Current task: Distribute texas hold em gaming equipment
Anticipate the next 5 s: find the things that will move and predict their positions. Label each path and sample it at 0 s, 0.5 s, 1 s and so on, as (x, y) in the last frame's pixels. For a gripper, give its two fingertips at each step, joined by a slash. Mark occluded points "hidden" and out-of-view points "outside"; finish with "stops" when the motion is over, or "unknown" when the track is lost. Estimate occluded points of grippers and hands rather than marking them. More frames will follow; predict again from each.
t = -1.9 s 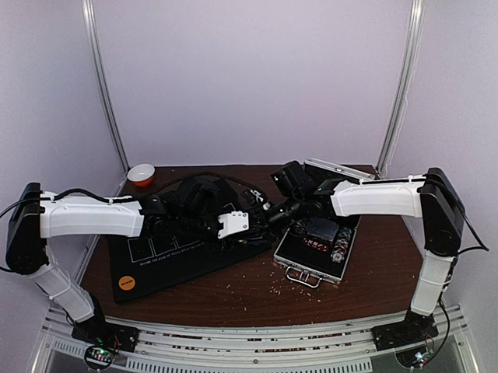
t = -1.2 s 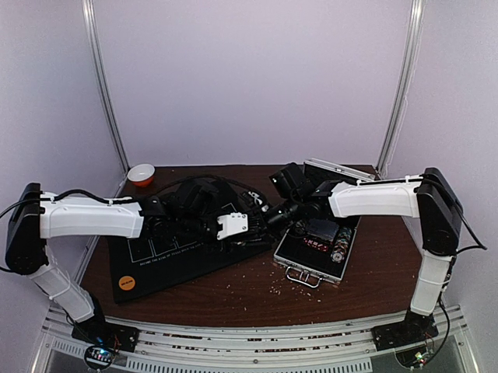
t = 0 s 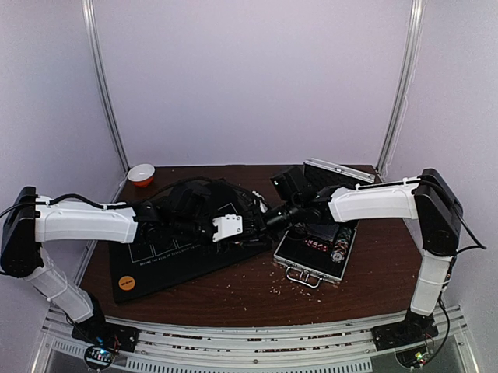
left gripper: (250, 245)/(254, 235) (249, 246)/(254, 237) (243, 254)/(249, 246) (236, 257)/(243, 249) (228, 255)/(236, 249) (202, 250)/(212, 246) (153, 240)/(164, 238) (124, 245)/(137, 244) (113, 258)/(127, 256) stops
right gripper: (240, 235)/(246, 243) (241, 237)/(247, 246) (230, 245)/(236, 254) (226, 246)/(232, 256) (228, 239)/(234, 251) (233, 231)/(240, 244) (243, 222)/(251, 233) (248, 223)/(257, 233) (252, 225)/(261, 236) stops

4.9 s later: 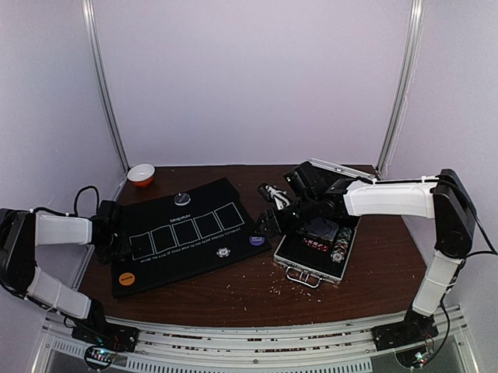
blue and white poker chips: (223, 253) (223, 253) (223, 253) hidden hidden (244, 254) stops
left gripper: (111, 259)/(125, 256) (110, 239)/(126, 234) (119, 235)/(138, 230) (143, 252)/(162, 248) (145, 254)/(165, 250) (146, 246)/(166, 242) (151, 233)/(170, 230) (153, 229)/(172, 227) stops
right gripper: (253, 227)/(262, 238) (235, 238)/(248, 246) (224, 246)/(238, 253) (219, 249)/(233, 260) (231, 249)/(245, 260) (234, 241)/(249, 252) (295, 239)/(313, 247) (326, 243)/(345, 250) (328, 250)/(346, 255) (331, 247)/(349, 250) (331, 267)/(351, 269)

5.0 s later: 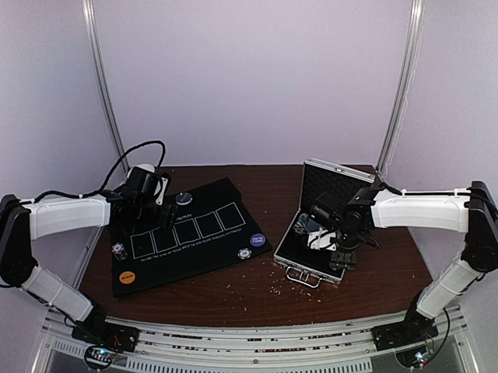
right gripper: (331, 267)/(351, 269) (328, 269)/(348, 271) (326, 268)/(347, 269) (329, 256)/(349, 258) (330, 253)/(350, 255) (331, 256)/(350, 259) (331, 259)/(350, 260) (329, 256)/(349, 259) (329, 258)/(348, 261) stops

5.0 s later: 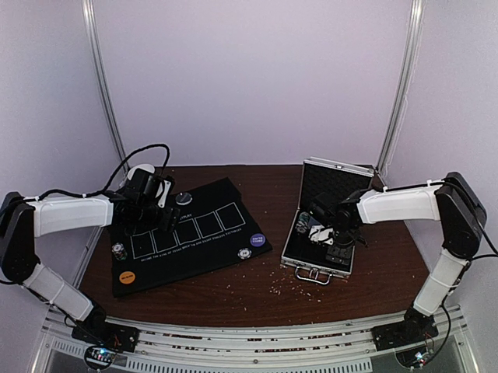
left gripper: (156, 232)/(174, 231) (156, 232)/(174, 231) (156, 232)/(174, 231) (156, 233)/(174, 232) (156, 233)/(174, 232) (156, 233)/(174, 232) (156, 233)/(174, 231) (160, 229)/(175, 225) (206, 232)/(217, 223) (266, 239)/(271, 223) (270, 240)/(275, 226)
right gripper: (328, 260)/(348, 264) (328, 260)/(349, 264) (328, 260)/(349, 265) (330, 261)/(350, 265) (331, 261)/(349, 264) (332, 257)/(348, 260) (332, 248)/(346, 251) (324, 211)/(337, 214) (295, 213)/(305, 219) (259, 229)/(265, 238) (257, 231)/(263, 239)

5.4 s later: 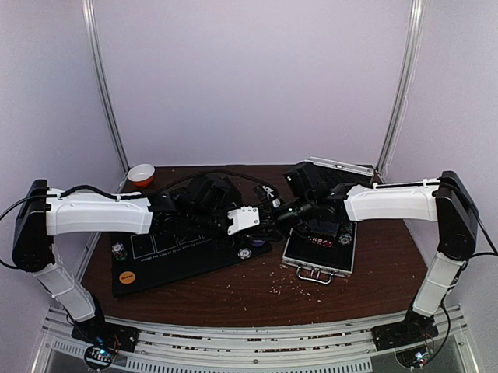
left gripper: (269, 239)/(274, 225) (255, 246)/(263, 234) (245, 255)/(258, 245) (244, 256)/(258, 247) (246, 257)/(258, 248) (243, 258)/(253, 251) (236, 258)/(246, 252) (230, 257)/(241, 252) (233, 254)/(244, 249) (237, 256)/(248, 251) (239, 259)/(251, 255)
right gripper: (257, 230)/(263, 239) (244, 235)/(251, 244) (242, 245)/(249, 254) (242, 246)/(249, 255) (245, 246)/(252, 255) (247, 248)/(254, 258) (251, 242)/(257, 255) (256, 232)/(264, 245) (262, 227)/(271, 238) (266, 227)/(276, 237) (269, 229)/(280, 237)

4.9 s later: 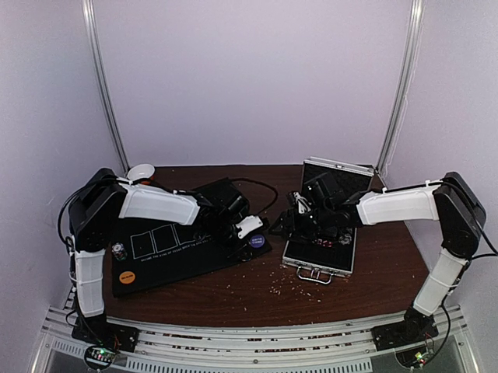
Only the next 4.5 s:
left gripper: (239, 259)/(251, 254) (239, 261)/(251, 257) (235, 260)/(252, 256) (218, 249)/(237, 243) (201, 237)/(221, 230) (200, 242)/(220, 235) (200, 242)/(219, 236) (200, 242)/(219, 236) (200, 242)/(219, 236) (209, 222)/(225, 214)
right gripper: (269, 228)/(280, 237) (271, 229)/(282, 237) (275, 227)/(287, 234) (294, 226)/(310, 232) (313, 225)/(334, 230) (314, 226)/(336, 232) (316, 232)/(336, 238) (316, 231)/(335, 237) (317, 229)/(335, 235) (311, 226)/(331, 232)

